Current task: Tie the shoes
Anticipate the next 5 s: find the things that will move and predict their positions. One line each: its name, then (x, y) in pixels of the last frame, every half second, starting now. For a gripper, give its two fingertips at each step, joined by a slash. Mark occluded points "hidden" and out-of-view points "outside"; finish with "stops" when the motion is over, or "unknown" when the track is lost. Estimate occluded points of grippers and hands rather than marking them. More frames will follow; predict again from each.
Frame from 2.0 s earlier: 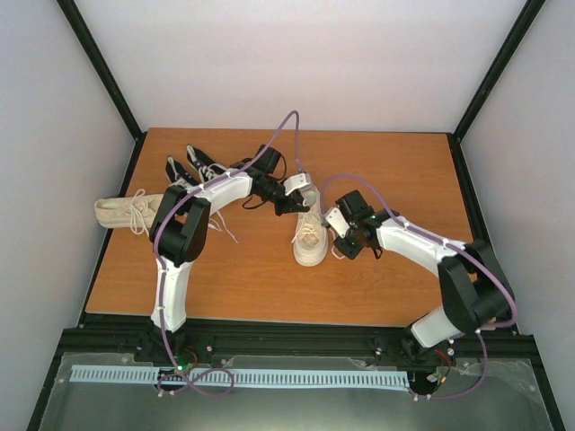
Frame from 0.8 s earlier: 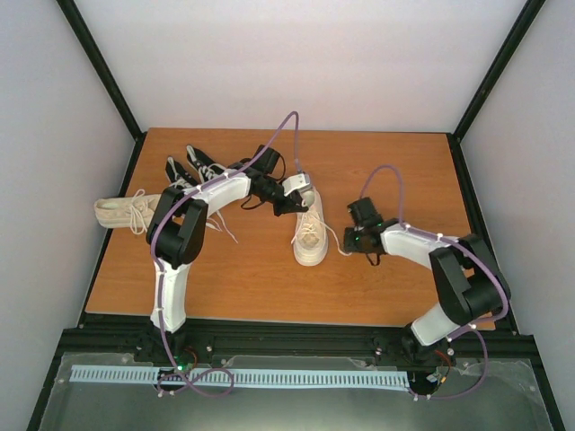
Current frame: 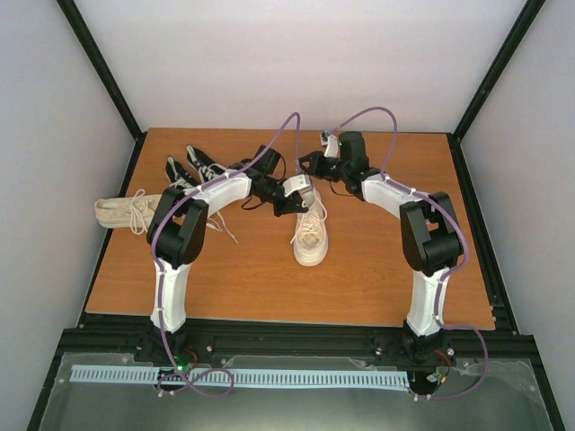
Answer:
robot's right gripper: (296, 163)/(296, 163) (299, 167)/(307, 171) (328, 189)/(340, 192) (321, 198)/(332, 198) (326, 199)/(326, 199) (310, 174)/(310, 174) (290, 185)/(293, 185) (306, 180)/(311, 180) (305, 210)/(311, 204) (298, 207)/(304, 199) (301, 204)/(302, 204)

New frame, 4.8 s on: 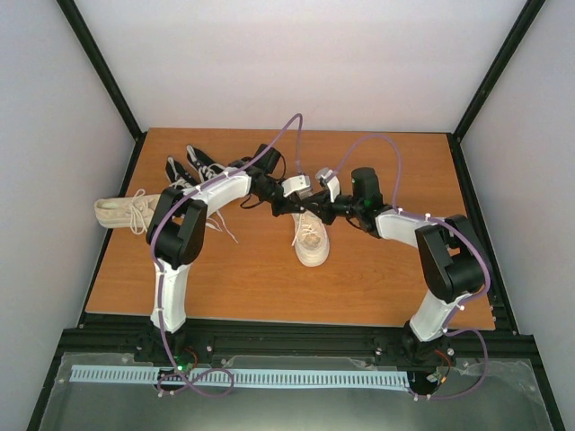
robot's left gripper: (304, 211)/(305, 211) (302, 208)/(304, 216) (283, 197)/(287, 214) (278, 199)/(282, 214) (280, 214)/(280, 215) (294, 243)/(294, 243) (321, 238)/(321, 241) (333, 251)/(332, 268) (312, 215)/(313, 241) (239, 176)/(260, 208) (278, 205)/(287, 220)

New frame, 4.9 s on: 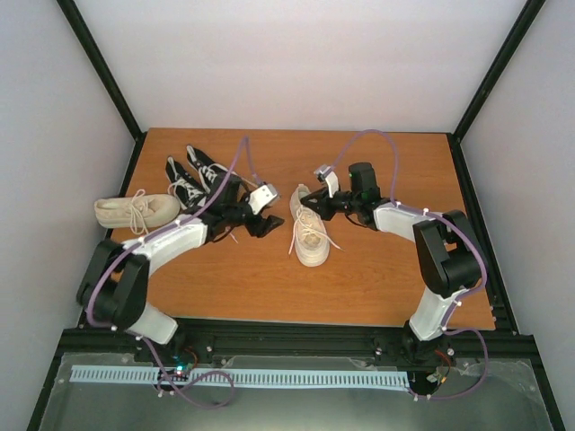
robot's left gripper: (272, 205)/(283, 222) (293, 207)/(296, 221) (294, 215)/(293, 232) (299, 205)/(299, 219) (302, 206)/(302, 215) stops
robot's right gripper: (301, 202)/(301, 201) (298, 202)/(298, 202) (298, 203)/(298, 203) (298, 203)/(298, 203) (297, 207)/(300, 204) (311, 200)/(315, 197) (309, 214)/(313, 213) (310, 213)/(312, 212) stops

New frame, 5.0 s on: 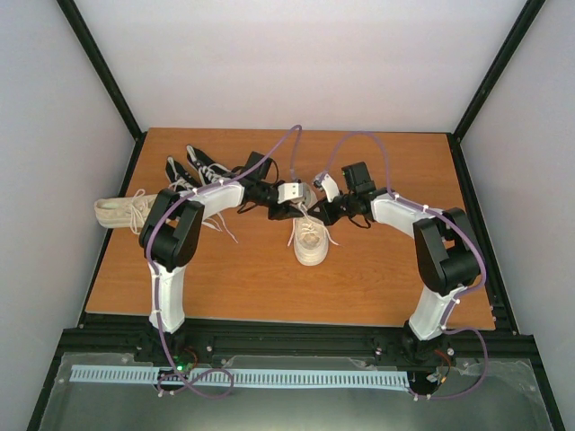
robot's right gripper: (308, 213)/(308, 213) (308, 212)/(309, 212) (308, 212)/(309, 212) (308, 212)/(308, 211) (320, 199)/(323, 198) (309, 207)/(310, 207) (305, 209)/(306, 208) stops

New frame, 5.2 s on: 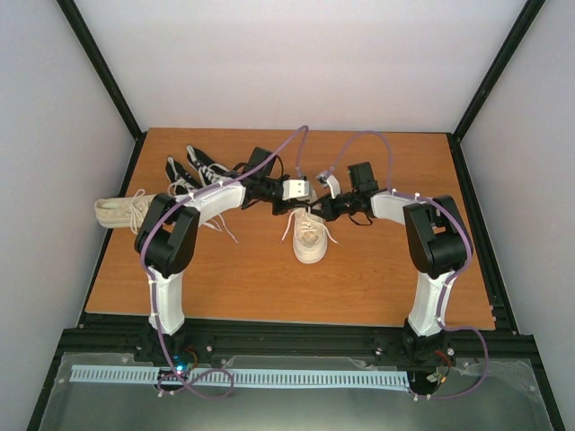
robot's left gripper: (309, 202)/(309, 206) (305, 202)/(305, 202) (303, 209)/(303, 210) (299, 206)/(299, 211) (304, 213)/(303, 224) (311, 208)/(309, 219) (311, 216)/(308, 224) (311, 214)/(309, 221) (304, 218)/(304, 219) (292, 223)/(292, 224) (295, 204)/(295, 204)
robot's right gripper: (307, 210)/(307, 210) (310, 210)/(311, 209) (316, 212)/(316, 212) (320, 210)/(320, 210) (319, 210)/(319, 210) (318, 211)/(319, 211) (318, 212)/(318, 211) (318, 211)/(318, 211) (319, 211)/(319, 211) (327, 213)/(328, 213) (331, 216)/(331, 216)

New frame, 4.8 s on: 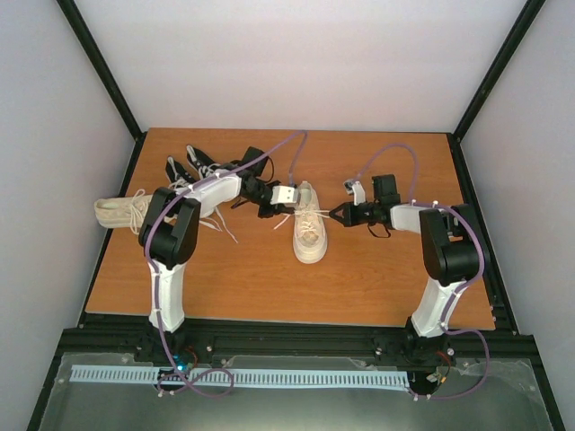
robot's left gripper: (292, 212)/(292, 212) (299, 191)/(299, 192) (294, 193)/(294, 194) (292, 195)/(293, 195) (292, 195)/(292, 196) (283, 191)/(292, 200) (280, 201)/(284, 215) (287, 208)/(288, 214) (284, 214)/(284, 215) (282, 232)/(282, 233) (283, 241)/(282, 243)
robot's right gripper: (330, 214)/(330, 214) (328, 221)/(328, 221) (329, 224)/(329, 224) (322, 232)/(322, 232) (323, 233)/(323, 233) (322, 223)/(325, 223) (327, 212)/(333, 211) (326, 209)/(332, 208) (325, 209)/(331, 208) (324, 211)/(330, 209) (319, 206)/(329, 204)

